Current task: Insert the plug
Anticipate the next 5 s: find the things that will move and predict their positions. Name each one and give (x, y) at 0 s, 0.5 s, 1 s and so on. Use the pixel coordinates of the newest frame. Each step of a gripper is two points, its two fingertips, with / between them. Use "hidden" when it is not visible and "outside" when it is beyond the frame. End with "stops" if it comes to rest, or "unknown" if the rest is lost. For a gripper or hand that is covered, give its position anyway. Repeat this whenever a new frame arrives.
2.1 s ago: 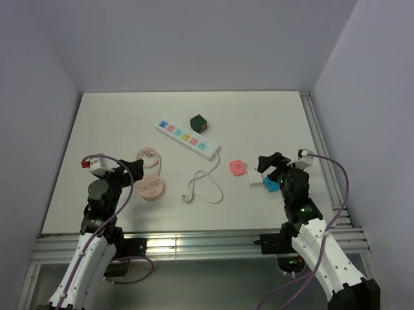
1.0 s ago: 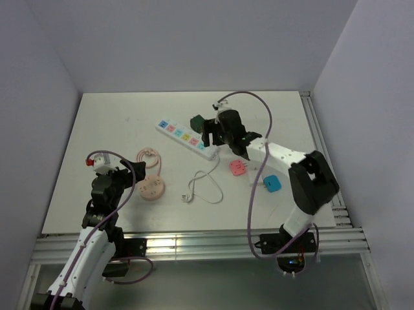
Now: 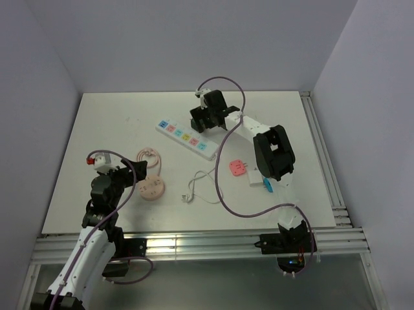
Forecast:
dark green cube adapter: (199, 123) (199, 124) (200, 126) (206, 140) (204, 158) (197, 166) (193, 165) (191, 165) (192, 161) (192, 150) (191, 139)
robot's left gripper: (128, 168)/(145, 161) (129, 168)/(146, 162) (129, 169)/(146, 162) (137, 165)/(152, 159) (145, 154)/(156, 147) (161, 157)/(171, 149) (169, 155)/(178, 149) (175, 159)/(184, 151) (172, 153)/(182, 146) (156, 152)/(168, 148) (170, 155)/(184, 154)
robot's right gripper: (198, 128)/(213, 120) (193, 125)/(205, 118) (195, 130)/(204, 123) (199, 137)/(209, 128) (198, 161)/(208, 150) (193, 164)/(204, 152) (188, 163)/(199, 151) (187, 167)/(196, 155) (187, 165)/(197, 154) (192, 149)/(203, 148) (192, 134)/(201, 141)

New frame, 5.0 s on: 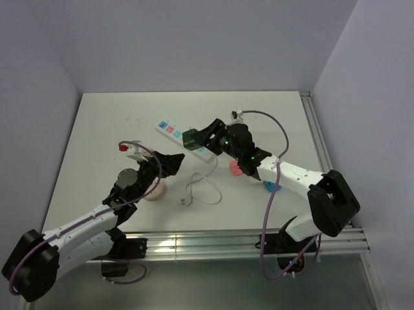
dark green cube adapter: (191, 139) (188, 138) (184, 140) (183, 140) (181, 142) (180, 143) (180, 145) (175, 141) (168, 140) (165, 142) (166, 144)
robot's left gripper: (169, 155)/(183, 154) (174, 152)/(191, 153) (177, 146)/(195, 148) (176, 144)/(196, 145) (177, 143)/(194, 144) (178, 142)/(191, 143) (177, 146)/(190, 148) (174, 138)/(187, 139) (163, 142)/(175, 141) (159, 143)/(171, 141) (159, 147)/(171, 145)
robot's right gripper: (192, 135)/(201, 141) (189, 133)/(197, 141) (184, 136)/(192, 144) (184, 136)/(191, 145) (182, 138)/(189, 147) (181, 139)/(187, 148) (192, 131)/(201, 143) (203, 133)/(220, 133) (205, 154)/(220, 144) (204, 158)/(218, 146) (201, 162)/(212, 150)

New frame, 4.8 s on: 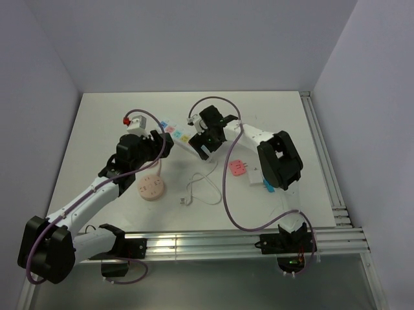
dark green cube adapter: (165, 143) (168, 146) (170, 146) (178, 138) (180, 158) (186, 164) (188, 165) (191, 168) (193, 170) stops
white power strip with coloured sockets: (187, 140) (186, 155) (185, 162) stops
robot's left gripper: (159, 145)/(171, 143) (161, 148)/(173, 146) (164, 150)/(176, 151) (172, 138)/(182, 144) (175, 158)/(184, 165) (180, 163)/(189, 171) (181, 163)/(191, 172) (185, 165)/(194, 173) (187, 168)/(196, 176) stops
robot's right gripper: (202, 159)/(214, 146) (204, 174)/(215, 162) (201, 174)/(215, 161) (214, 173)/(232, 168) (222, 164)/(239, 163) (222, 164)/(239, 164) (224, 165)/(241, 165) stops

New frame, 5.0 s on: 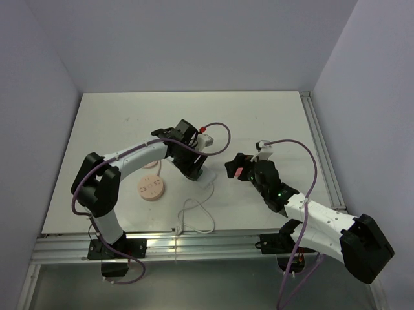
robot's left gripper: (187, 170)/(196, 178) (189, 169)/(199, 177) (190, 169)/(201, 177) (191, 169)/(202, 177) (192, 170)/(203, 179) (193, 171)/(203, 180) (193, 171)/(203, 179) (193, 170)/(203, 178) (191, 163)/(206, 174) (190, 150)/(208, 162) (156, 144)/(177, 147)

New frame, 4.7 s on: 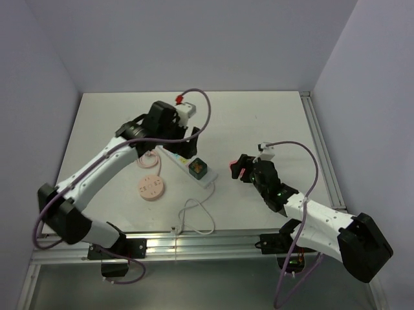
pink square plug adapter: (237, 168) (237, 168) (237, 168) (236, 168) (235, 167) (231, 163) (220, 157) (215, 151) (211, 149) (207, 148) (200, 146)
robot's left gripper: (176, 143)/(196, 152) (152, 146)/(174, 146) (144, 148)/(165, 148) (144, 151)/(165, 152) (155, 157)/(173, 159) (165, 161)/(181, 165) (187, 177)/(202, 185) (199, 160)/(218, 166) (203, 152)/(220, 155) (207, 152)/(211, 152) (202, 150)/(206, 151)
robot's right gripper: (232, 165)/(247, 166) (224, 161)/(241, 161) (226, 164)/(243, 163) (228, 165)/(242, 165) (226, 163)/(239, 162) (223, 161)/(236, 161) (211, 152)/(222, 156) (207, 142)/(218, 147) (205, 142)/(215, 148) (202, 142)/(212, 149) (200, 142)/(214, 151)

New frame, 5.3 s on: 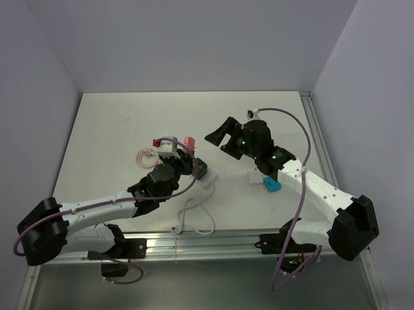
white power strip with coloured sockets: (186, 161) (186, 161) (186, 161) (186, 161) (190, 158) (197, 157) (202, 156) stops
pink square plug adapter: (189, 145) (170, 150) (168, 153) (160, 154) (155, 155) (157, 160) (161, 164) (164, 164) (171, 168) (177, 173) (180, 176)
robot's left gripper: (189, 151)/(192, 151) (171, 156)/(174, 156) (168, 159)/(172, 159) (161, 161)/(165, 161) (156, 162)/(159, 161) (159, 164)/(162, 164) (162, 172)/(164, 171) (166, 169)/(168, 169) (174, 172)/(175, 174) (180, 178)/(181, 181) (182, 180)/(183, 182)
robot's right gripper: (206, 138)/(220, 147) (205, 157)/(220, 158) (198, 173)/(213, 166) (191, 171)/(206, 161) (192, 171)/(203, 164) (198, 166)/(212, 164) (192, 167)/(209, 169) (195, 163)/(212, 162) (187, 158)/(195, 149) (186, 175)/(187, 163) (185, 175)/(185, 172)

